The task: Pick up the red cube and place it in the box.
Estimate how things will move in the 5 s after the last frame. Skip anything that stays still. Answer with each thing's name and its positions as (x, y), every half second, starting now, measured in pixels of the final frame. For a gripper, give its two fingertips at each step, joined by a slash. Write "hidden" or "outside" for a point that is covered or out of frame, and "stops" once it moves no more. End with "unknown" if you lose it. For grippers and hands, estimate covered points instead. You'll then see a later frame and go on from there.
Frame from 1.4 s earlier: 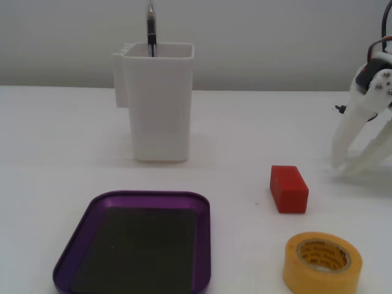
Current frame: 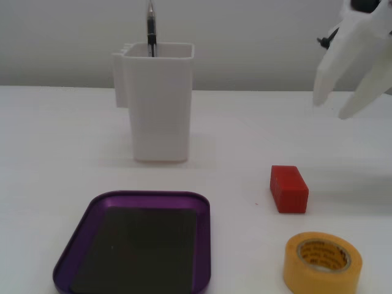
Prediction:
red block: (289, 189) (289, 189) (289, 189) (290, 189) (290, 189) (290, 189) (316, 192) (226, 68) (149, 162) (144, 208) (139, 245)
gripper: (327, 112)/(316, 105) (290, 140)/(254, 140) (306, 180)/(270, 183) (317, 208)/(280, 213) (310, 210)/(273, 213) (300, 198)/(270, 199) (308, 201)/(300, 202) (203, 74)/(195, 69) (140, 164)/(131, 161) (133, 218)/(122, 217) (155, 194)/(131, 194)

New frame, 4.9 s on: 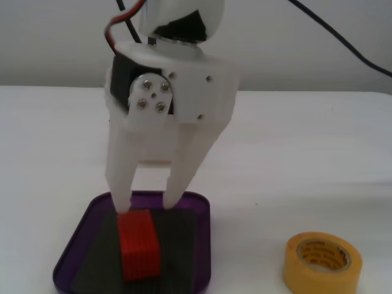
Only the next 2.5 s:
gripper: (150, 206)/(127, 206) (163, 49)/(129, 30) (271, 22)/(245, 10) (309, 90)/(287, 82) (334, 133)/(315, 124) (343, 168)/(322, 156)

